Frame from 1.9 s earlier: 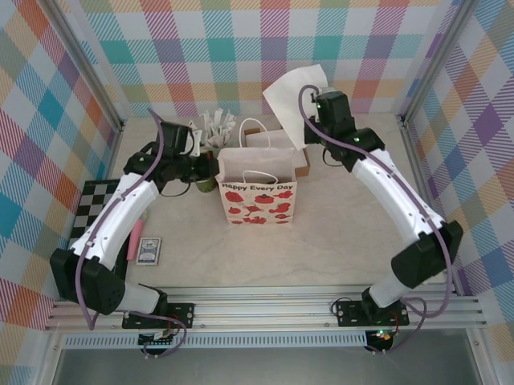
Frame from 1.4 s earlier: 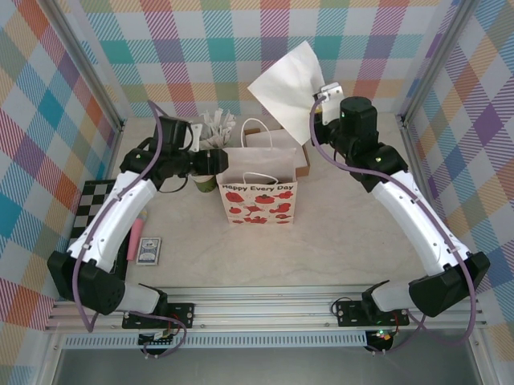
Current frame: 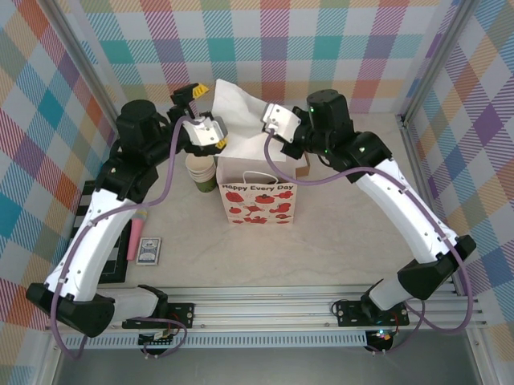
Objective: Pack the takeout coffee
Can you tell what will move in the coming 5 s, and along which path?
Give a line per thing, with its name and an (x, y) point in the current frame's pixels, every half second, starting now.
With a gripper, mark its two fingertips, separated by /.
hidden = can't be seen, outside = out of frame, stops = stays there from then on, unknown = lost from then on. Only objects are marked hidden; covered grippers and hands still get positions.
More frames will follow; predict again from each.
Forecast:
white paper napkin: (245, 123) (249, 133) (245, 135) (239, 136) (233, 137) (256, 166) (249, 169) stops
robot's left gripper: (209, 92)/(226, 130) (227, 108)/(233, 132) (227, 128)/(227, 129) (231, 134)/(231, 134) (214, 124)/(227, 155) (180, 133)/(209, 131) (188, 172)/(207, 159) (191, 176)/(208, 164) (197, 178)/(214, 167) (195, 180)/(214, 167) (181, 185)/(206, 168)
robot's right gripper: (272, 128)/(273, 128) (263, 133)/(264, 133) (263, 152)/(270, 124) (244, 146)/(246, 130) (256, 142)/(256, 141) (262, 164)/(262, 163) (251, 168)/(251, 167) (249, 173)/(250, 171) (249, 178)/(251, 172) (251, 177)/(255, 167) (250, 175)/(251, 173)

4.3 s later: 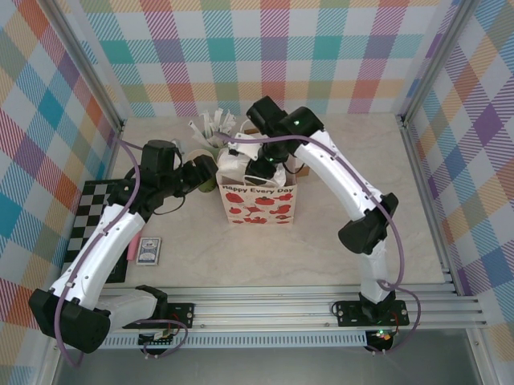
robot's left gripper: (198, 178)/(215, 167) (185, 182)/(209, 166) (183, 189)/(208, 171) (184, 189)/(209, 171) (193, 193)/(217, 174) (180, 192)/(205, 174) (177, 194)/(203, 176) (172, 192)/(199, 173) (168, 192)/(195, 174) (185, 197)/(210, 180) (196, 201)/(221, 183)
robot's right gripper: (250, 179)/(254, 169) (253, 174)/(254, 172) (244, 180)/(247, 174) (252, 173)/(254, 171) (236, 174)/(236, 174) (234, 184)/(240, 178) (244, 179)/(244, 179) (239, 186)/(243, 182) (238, 176)/(253, 159) (267, 143)/(297, 134) (299, 163)/(323, 176)

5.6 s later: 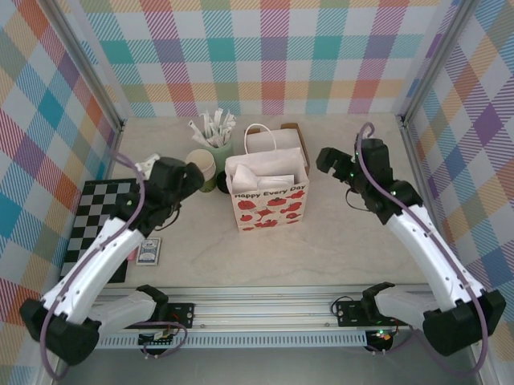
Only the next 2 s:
robot's left gripper: (166, 190)/(193, 173) (124, 210)/(152, 195) (144, 201)/(170, 190) (161, 194)/(188, 190) (155, 193)/(182, 188)
robot's right gripper: (324, 155)/(352, 166) (362, 193)/(389, 203) (346, 182)/(373, 187) (341, 186)/(367, 188) (337, 188)/(364, 188)

